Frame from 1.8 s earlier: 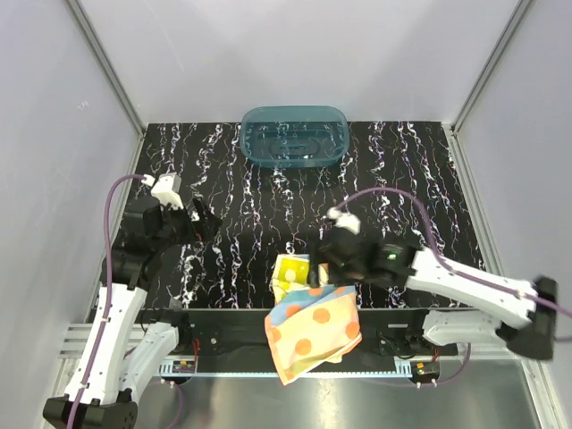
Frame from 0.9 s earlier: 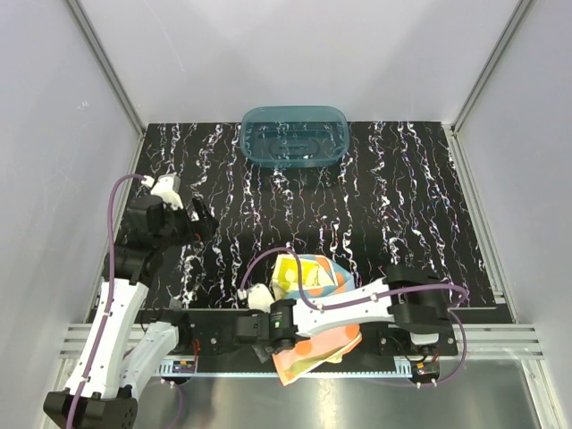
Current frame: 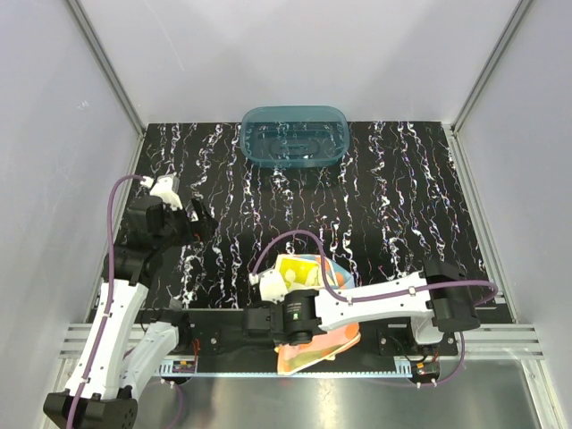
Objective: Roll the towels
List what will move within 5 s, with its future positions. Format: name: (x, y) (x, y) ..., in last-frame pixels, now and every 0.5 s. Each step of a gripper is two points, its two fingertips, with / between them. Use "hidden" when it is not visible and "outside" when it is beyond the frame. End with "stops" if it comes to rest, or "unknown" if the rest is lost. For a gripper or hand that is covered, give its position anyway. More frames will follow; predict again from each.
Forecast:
orange polka-dot towel: (316, 315) (337, 270) (344, 265) (347, 268) stops
yellow patterned towel: (300, 282) (324, 256) (331, 255) (338, 256) (341, 254) (343, 253) (396, 173) (425, 167) (431, 178) stops
robot's left gripper: (187, 226)/(217, 222) (187, 226)/(217, 222) (187, 227)/(217, 222) (188, 227)/(217, 223) (187, 227)/(217, 222) (187, 227)/(217, 222) (187, 227)/(217, 222) (188, 227)/(217, 223) (232, 244)/(261, 246) (258, 254)/(284, 258) (280, 252)/(282, 252)
robot's right gripper: (283, 330)/(283, 330) (354, 225)/(354, 225) (423, 196)/(458, 215) (284, 259)/(306, 253) (261, 275)/(285, 267) (286, 275)/(287, 275) (387, 133)/(387, 133) (420, 122)/(447, 135) (413, 154)/(441, 170) (396, 183)/(422, 198) (395, 182)/(421, 197)

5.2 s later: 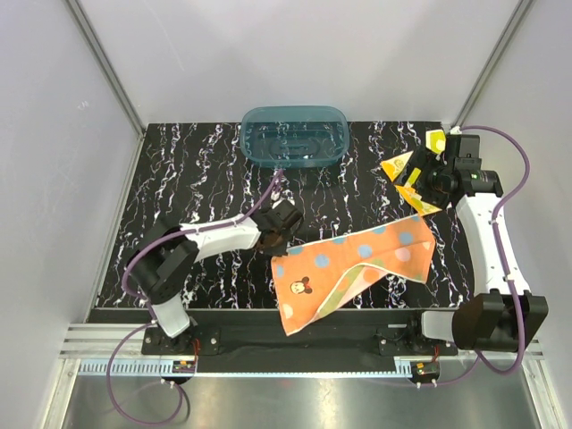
orange polka-dot towel: (349, 266) (297, 250) (296, 251) (295, 252) (294, 250) (299, 231) (302, 245) (301, 240) (299, 225) stops
robot's left gripper: (277, 252)/(277, 252) (236, 226)/(236, 226) (230, 230)/(230, 230) (230, 231)/(230, 231) (226, 227)/(226, 227) (206, 208)/(206, 208) (200, 208)/(200, 208) (227, 212)/(227, 212) (209, 184)/(230, 184) (203, 226)/(231, 218) (216, 268)/(239, 256)
robot's right gripper: (395, 182)/(421, 197) (370, 199)/(395, 209) (369, 209)/(386, 215) (368, 210)/(377, 212) (369, 207)/(369, 207) (396, 196)/(396, 196) (405, 208)/(405, 208) (381, 198)/(381, 198) (366, 171)/(390, 180) (369, 179)/(391, 192) (357, 193)/(376, 204)

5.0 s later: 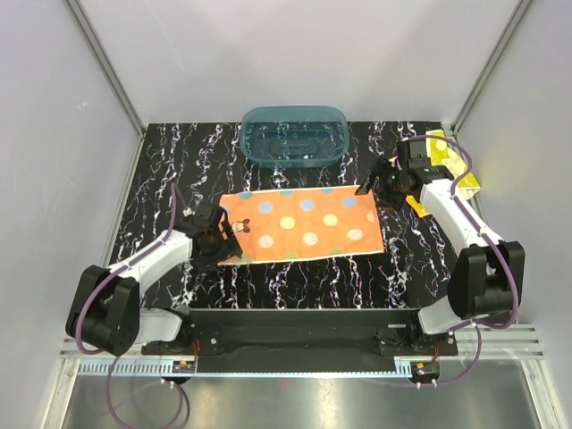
orange polka-dot towel: (299, 224) (299, 224) (299, 224) (296, 224) (296, 224) (296, 224) (297, 227) (299, 237) (300, 235) (302, 227) (302, 224)
robot's left gripper: (217, 267)/(239, 256) (216, 265)/(235, 255) (223, 257)/(228, 255) (219, 250)/(220, 250) (222, 249)/(223, 249) (223, 248)/(224, 248) (222, 249)/(223, 249) (223, 259)/(224, 258) (225, 245)/(226, 245) (228, 220)/(229, 220) (229, 211)/(229, 211)
robot's right gripper: (357, 193)/(376, 204) (359, 195)/(374, 204) (365, 201)/(381, 210) (374, 239)/(387, 250) (368, 253)/(380, 262) (372, 256)/(373, 257) (376, 247)/(376, 247) (382, 255)/(382, 255) (381, 238)/(381, 238) (380, 217)/(380, 217) (383, 213)/(383, 213)

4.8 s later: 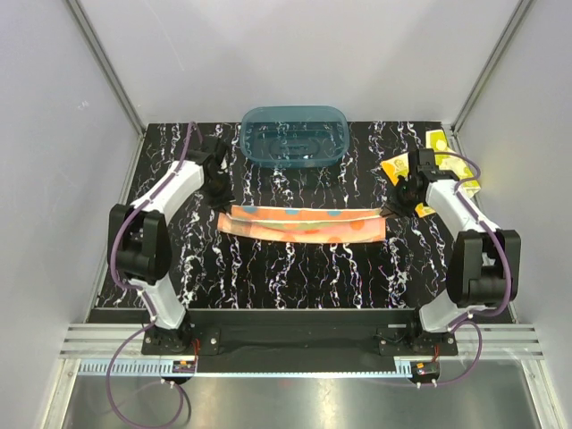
orange polka-dot towel: (302, 224) (301, 223) (300, 222) (299, 221) (299, 221) (301, 221) (305, 222) (301, 222) (297, 222) (292, 222) (287, 225)
robot's left gripper: (228, 212)/(229, 212) (229, 211)/(230, 211) (221, 205)/(232, 203) (193, 198)/(223, 190) (228, 220)/(247, 214) (219, 239)/(235, 232) (225, 220)/(236, 216) (229, 230)/(237, 227) (224, 228)/(232, 225) (217, 229)/(225, 226) (211, 228)/(218, 225)
robot's right gripper: (383, 215)/(383, 215) (381, 212)/(381, 212) (377, 207)/(385, 213) (379, 183)/(397, 195) (345, 220)/(346, 221) (371, 239)/(374, 242) (377, 228)/(379, 229) (325, 221)/(325, 221) (253, 230)/(253, 230) (266, 243)/(266, 243) (312, 249)/(312, 249)

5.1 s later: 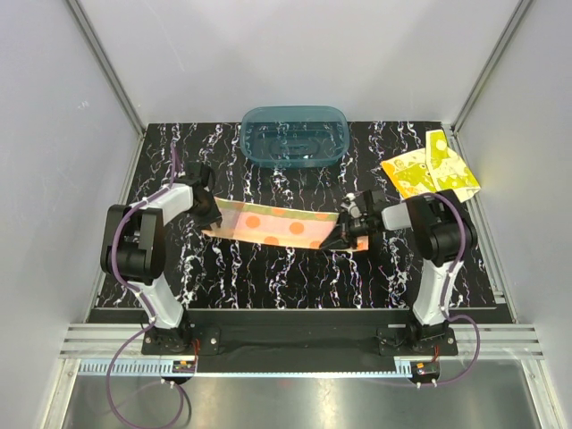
orange polka-dot towel: (286, 225) (283, 226) (283, 226) (283, 226) (292, 227) (303, 228) (302, 228) (288, 228) (278, 229) (275, 229) (272, 231)
robot's left gripper: (210, 228)/(218, 225) (208, 230)/(217, 226) (205, 205)/(222, 199) (201, 214)/(218, 210) (202, 215)/(218, 211) (202, 216)/(218, 212) (199, 225)/(214, 221) (195, 225)/(210, 222) stops
robot's right gripper: (320, 248)/(320, 248) (357, 236)/(360, 238) (354, 241)/(374, 253) (348, 241)/(365, 253) (360, 246)/(365, 250) (382, 246)/(382, 246) (367, 220)/(367, 220) (308, 206)/(308, 206) (279, 208)/(279, 208) (263, 217)/(263, 217) (243, 235)/(247, 233)

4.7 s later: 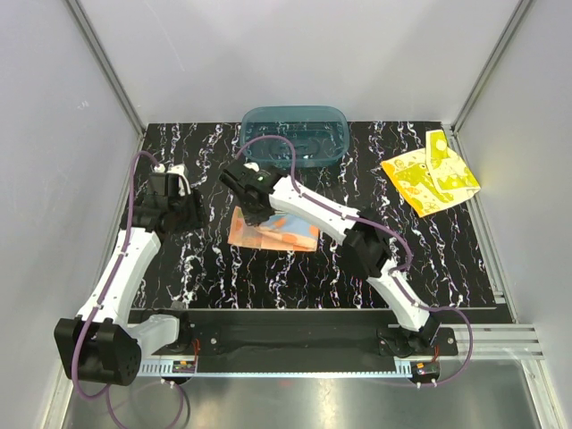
orange polka-dot towel: (273, 230) (270, 231) (267, 232) (267, 232) (269, 233) (283, 240) (290, 242) stops
robot's left gripper: (191, 224)/(207, 221) (190, 225)/(206, 221) (197, 223)/(213, 220) (231, 225)/(250, 224) (237, 231)/(250, 230) (241, 250)/(255, 248) (246, 238)/(261, 235) (262, 237)/(275, 235) (266, 241)/(276, 239) (271, 236)/(271, 236) (263, 234)/(263, 234)
robot's right gripper: (257, 224)/(257, 224) (232, 242)/(250, 235) (258, 209)/(286, 203) (306, 249)/(328, 252) (298, 249)/(306, 250) (325, 246)/(333, 247) (335, 239)/(353, 238) (327, 237)/(339, 237) (329, 245)/(339, 246) (329, 254)/(338, 255) (323, 253)/(341, 254)

